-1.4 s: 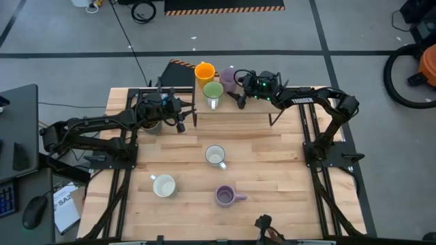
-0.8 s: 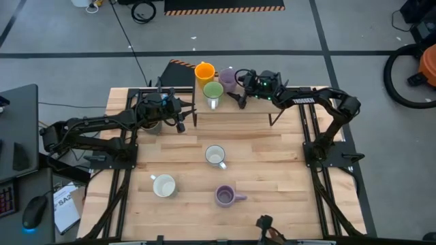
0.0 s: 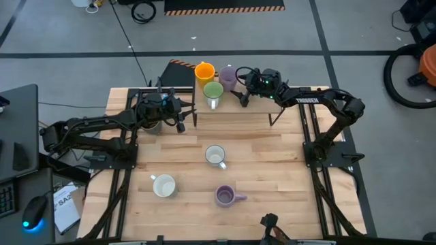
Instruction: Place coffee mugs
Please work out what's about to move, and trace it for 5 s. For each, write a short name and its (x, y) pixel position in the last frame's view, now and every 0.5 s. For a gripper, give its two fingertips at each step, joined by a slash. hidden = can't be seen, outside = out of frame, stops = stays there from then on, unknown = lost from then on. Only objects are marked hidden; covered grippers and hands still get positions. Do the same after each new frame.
robot's right gripper: (230, 91)/(237, 77) (231, 89)/(239, 75) (233, 88)/(242, 76) (237, 85)/(248, 73) (237, 79)/(249, 68) (237, 81)/(248, 70) (228, 100)/(235, 86) (223, 107)/(227, 92) (221, 110)/(224, 95) (218, 111)/(221, 97) (216, 108)/(220, 93)

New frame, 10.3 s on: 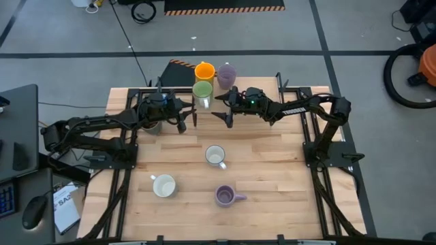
robot's left gripper: (196, 105)/(197, 109) (188, 95)/(191, 99) (190, 96)/(192, 100) (191, 101)/(193, 104) (190, 114)/(191, 118) (189, 138)/(190, 142) (188, 150)/(189, 154) (187, 153)/(188, 157) (189, 149)/(189, 153) stops
robot's right gripper: (211, 113)/(215, 98) (211, 107)/(218, 93) (210, 105)/(220, 92) (206, 108)/(217, 95) (212, 116)/(222, 101) (217, 152)/(220, 134) (220, 164)/(220, 145) (229, 168)/(222, 152) (229, 166)/(221, 153) (227, 164)/(220, 154) (225, 163)/(220, 156)

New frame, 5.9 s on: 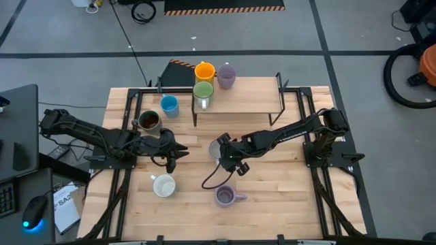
striped white mug: (219, 151) (221, 142) (223, 129) (224, 110) (227, 99) (226, 98) (226, 97) stops
robot's right gripper: (223, 157)/(223, 157) (227, 151)/(227, 150) (228, 139)/(227, 138) (230, 118)/(229, 117) (232, 104)/(232, 103) (230, 106)/(229, 105) (231, 105)/(229, 102) (230, 101)/(228, 96) (231, 100)/(229, 95) (232, 102)/(230, 93) (235, 100)/(234, 90)

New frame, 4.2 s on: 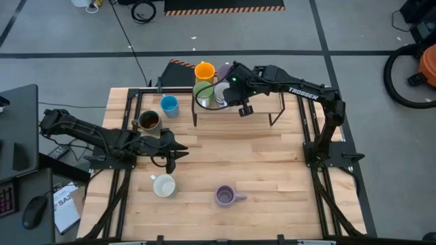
robot's right gripper: (231, 100)/(229, 94) (233, 102)/(231, 92) (236, 104)/(234, 94) (233, 122)/(232, 112) (219, 149)/(222, 140) (223, 189)/(225, 179) (236, 211)/(239, 201) (239, 213)/(242, 204) (244, 200)/(247, 192) (240, 178)/(242, 169) (245, 162)/(247, 154)

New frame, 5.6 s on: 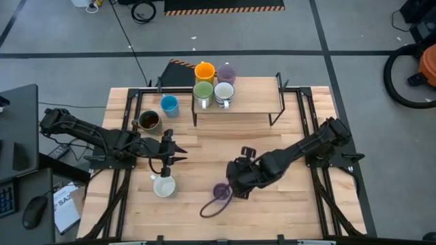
wide purple ceramic mug: (223, 193) (223, 193) (223, 193) (227, 190) (231, 183) (234, 167) (238, 153) (242, 147) (247, 143) stops
robot's right gripper: (234, 177)/(236, 167) (221, 197)/(221, 187) (218, 203)/(218, 193) (222, 203)/(222, 194) (235, 189)/(235, 187) (238, 181)/(237, 179) (246, 166)/(245, 165) (245, 160)/(244, 159) (247, 156)/(245, 154) (248, 155)/(243, 149) (244, 158)/(241, 150)

